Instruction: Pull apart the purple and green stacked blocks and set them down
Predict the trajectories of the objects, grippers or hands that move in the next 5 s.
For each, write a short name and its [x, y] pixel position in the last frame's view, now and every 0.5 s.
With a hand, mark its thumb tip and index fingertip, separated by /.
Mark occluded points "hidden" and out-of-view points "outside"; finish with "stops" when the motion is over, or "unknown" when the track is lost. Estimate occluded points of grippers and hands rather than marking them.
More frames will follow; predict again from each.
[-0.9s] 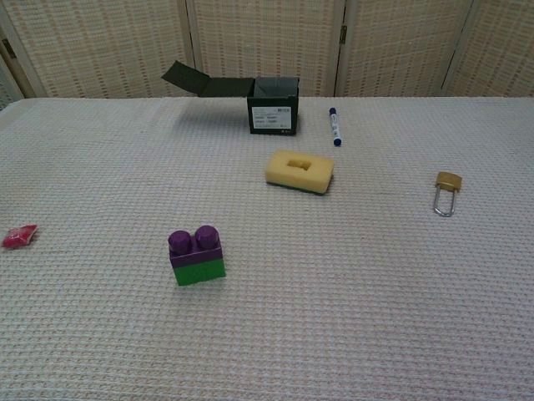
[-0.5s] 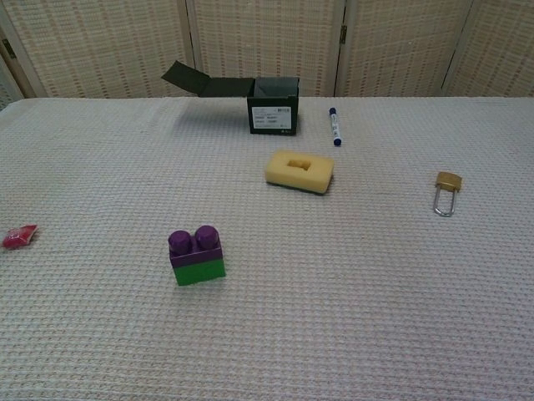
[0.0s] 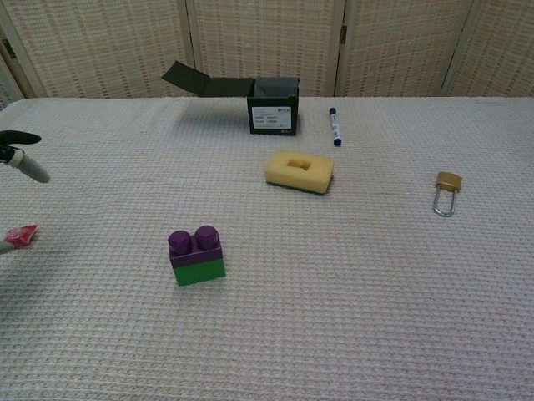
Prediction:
purple toy block: [194, 246] [194, 246] [194, 246] [194, 246] [193, 245] [184, 237] [175, 210] [181, 166] [182, 135] [175, 125] [180, 123]
green toy block: [199, 262] [199, 262] [199, 262] [199, 262] [198, 261] [191, 253] [188, 226] [196, 184] [197, 155] [190, 146] [194, 145]
left robot hand: [12, 246]/[48, 180] [99, 253]/[121, 204] [155, 267]/[173, 216] [193, 268]/[208, 226] [202, 262]/[213, 231] [191, 254]/[201, 225] [183, 226]/[194, 196] [191, 183]/[200, 148] [192, 153]/[200, 115] [185, 143]/[194, 107] [190, 140]/[198, 105]
right robot hand: outside outside outside outside outside outside [532, 188]/[509, 117] [462, 181]/[426, 102] [374, 182]/[344, 107] [308, 187]/[291, 123] [261, 179]/[252, 120]

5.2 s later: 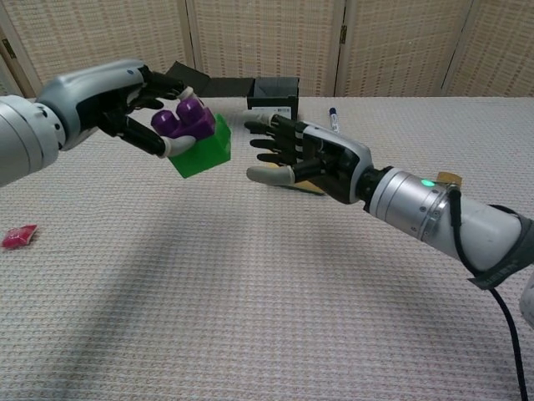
purple toy block: [184, 122] [194, 126] [196, 125] [199, 125] [196, 125] [177, 119] [137, 138] [136, 189] [155, 215] [173, 231] [182, 238]
green toy block: [199, 145] [210, 149] [212, 148] [215, 146] [225, 144] [249, 141] [297, 162] [366, 192] [391, 203] [390, 209] [389, 212]
left robot hand: [194, 140]/[203, 104] [204, 144]/[213, 108] [207, 143]/[214, 108] [208, 142]/[216, 108] [204, 137]/[213, 106] [186, 131]/[195, 100] [145, 151]/[154, 122] [143, 201]/[153, 175] [161, 228]/[172, 203] [161, 236]/[176, 186] [98, 206]/[124, 133]
right robot hand: [247, 173]/[242, 114] [221, 164]/[221, 111] [219, 163]/[226, 119] [221, 161]/[229, 117] [231, 157]/[240, 115] [255, 153]/[261, 110] [305, 178]/[294, 130] [377, 211]/[350, 164] [402, 222]/[374, 177] [421, 218]/[378, 155] [492, 193]/[436, 106]

